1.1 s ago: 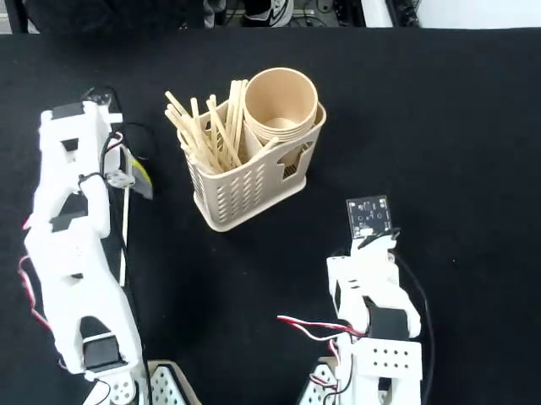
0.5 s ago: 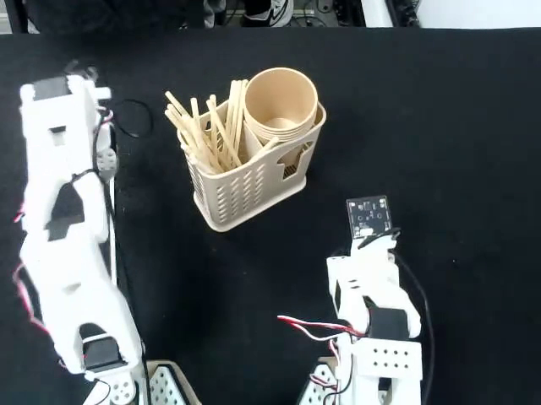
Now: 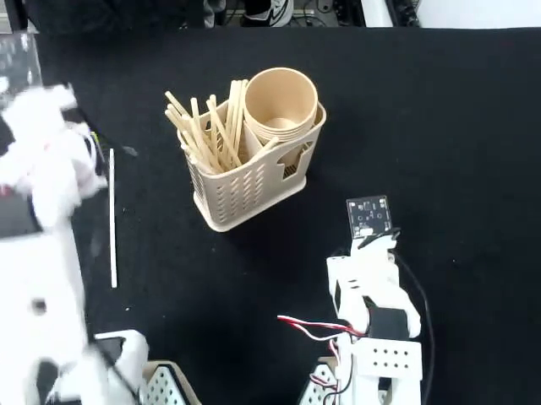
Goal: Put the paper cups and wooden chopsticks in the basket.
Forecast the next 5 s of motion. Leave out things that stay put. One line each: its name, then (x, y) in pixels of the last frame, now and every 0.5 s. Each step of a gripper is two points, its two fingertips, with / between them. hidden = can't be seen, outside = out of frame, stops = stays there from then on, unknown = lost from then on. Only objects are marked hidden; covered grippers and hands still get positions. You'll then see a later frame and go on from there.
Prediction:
wooden chopstick: (112, 218) (112, 218) (110, 212) (107, 206) (96, 162) (134, 127) (176, 115) (203, 140) (200, 152) stops
left gripper: (76, 138)/(98, 138) (83, 129)/(93, 129) (93, 162)/(103, 162) (104, 196)/(113, 195) (91, 156)/(101, 155) (124, 107)/(139, 106) (162, 101)/(177, 99) (187, 122)/(213, 125) (162, 152)/(203, 158) (139, 208)/(166, 211) (116, 264)/(130, 264)

